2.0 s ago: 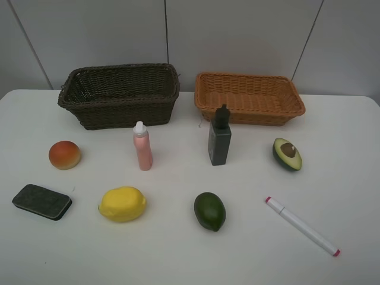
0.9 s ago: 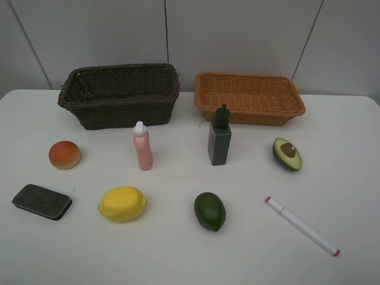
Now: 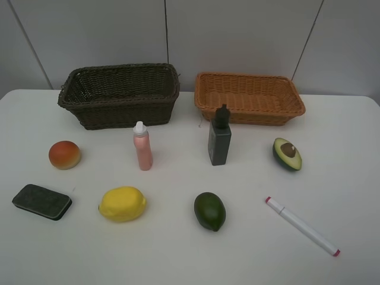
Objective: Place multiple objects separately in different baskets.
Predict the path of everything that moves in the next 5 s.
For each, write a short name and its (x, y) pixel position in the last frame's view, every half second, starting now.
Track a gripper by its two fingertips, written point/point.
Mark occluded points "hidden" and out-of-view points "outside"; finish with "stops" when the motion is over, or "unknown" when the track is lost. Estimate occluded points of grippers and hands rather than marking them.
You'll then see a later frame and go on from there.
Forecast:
orange-red peach: (65, 155) (65, 155) (65, 155) (64, 155) (66, 144) (99, 84) (214, 59) (227, 88) (231, 101) stops
left gripper: outside (4, 141)/(50, 148) (34, 146)/(72, 152) (43, 151)/(78, 157) (52, 143)/(83, 150) (82, 82)/(117, 87) (199, 53)/(227, 54) (198, 60)/(229, 63) (185, 56)/(219, 62) (159, 45)/(195, 56) outside

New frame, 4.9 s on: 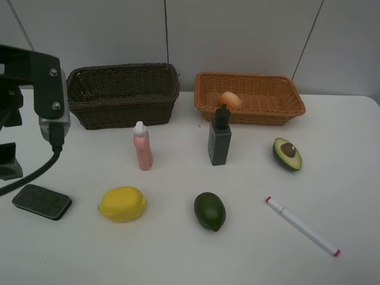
black and blue eraser: (42, 202) (42, 202) (42, 202) (42, 202) (41, 202) (44, 196) (52, 186) (63, 170) (89, 132) (116, 94) (126, 82)
left gripper: outside outside (21, 222)/(37, 199) (27, 217)/(41, 194) (33, 217)/(45, 192) (41, 213)/(48, 187) (53, 202)/(52, 178) (66, 183)/(62, 162) (85, 134)/(93, 121) (105, 85)/(125, 81) (96, 54)/(129, 51)

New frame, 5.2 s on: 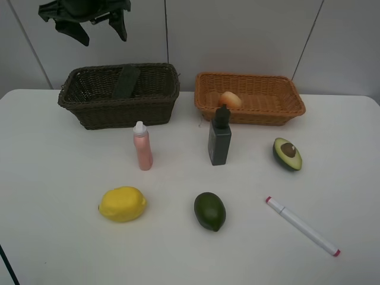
black and blue eraser: (126, 84) (126, 84) hidden hidden hidden hidden (131, 86) (140, 93) (142, 97) stops
pink bottle with white cap: (142, 147) (142, 147) (142, 147) (141, 148) (138, 133) (129, 87) (114, 76) (106, 100) stops
left gripper: (87, 46)/(125, 41) (101, 79)/(145, 76) (111, 132)/(155, 133) (125, 144)/(157, 145) (128, 131)/(148, 134) (120, 84)/(139, 86) (107, 56)/(134, 56) (119, 57)/(154, 59) (125, 104)/(152, 100) (98, 206)/(108, 180) (113, 223)/(121, 192)

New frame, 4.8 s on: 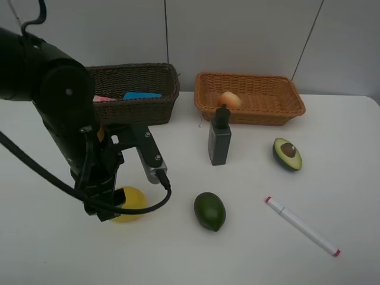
yellow lemon: (122, 204) (122, 204) (122, 196) (159, 155) (196, 114) (217, 89) stops
left gripper: (108, 220)/(119, 191) (123, 230)/(126, 192) (128, 218)/(122, 185) (158, 164)/(163, 145) (189, 111)/(204, 104) (199, 79)/(226, 80) (163, 80)/(196, 82) (92, 85)/(130, 88) outside outside outside

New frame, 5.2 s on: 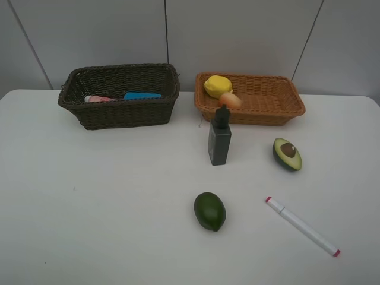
avocado half: (287, 154) (287, 154) (287, 154) (287, 154) (287, 154) (288, 154) (289, 154) (292, 149) (289, 98) (250, 82) (258, 97)
right gripper: outside outside outside outside outside (279, 150)/(316, 156) (271, 160)/(305, 162) (278, 155)/(303, 153) (273, 101)/(299, 101) (237, 84)/(260, 83) (236, 92)/(268, 90)

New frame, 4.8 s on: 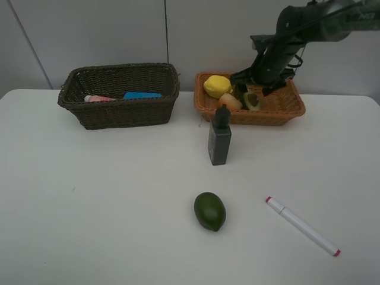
avocado half: (249, 100) (268, 93) stops
dark rectangular bottle: (220, 137) (220, 137) (220, 137) (220, 137) (219, 136) (220, 134) (178, 38) (159, 63) (159, 71) (158, 80) (158, 88)
right gripper: (239, 97)/(264, 95) (234, 86)/(271, 84) (206, 121)/(250, 114) (200, 140)/(242, 130) (207, 141)/(234, 133) (211, 139)/(232, 132) (167, 41)/(188, 38) (150, 69)/(160, 64) (186, 110)/(205, 97) (222, 151)/(250, 130) (258, 191)/(294, 163)

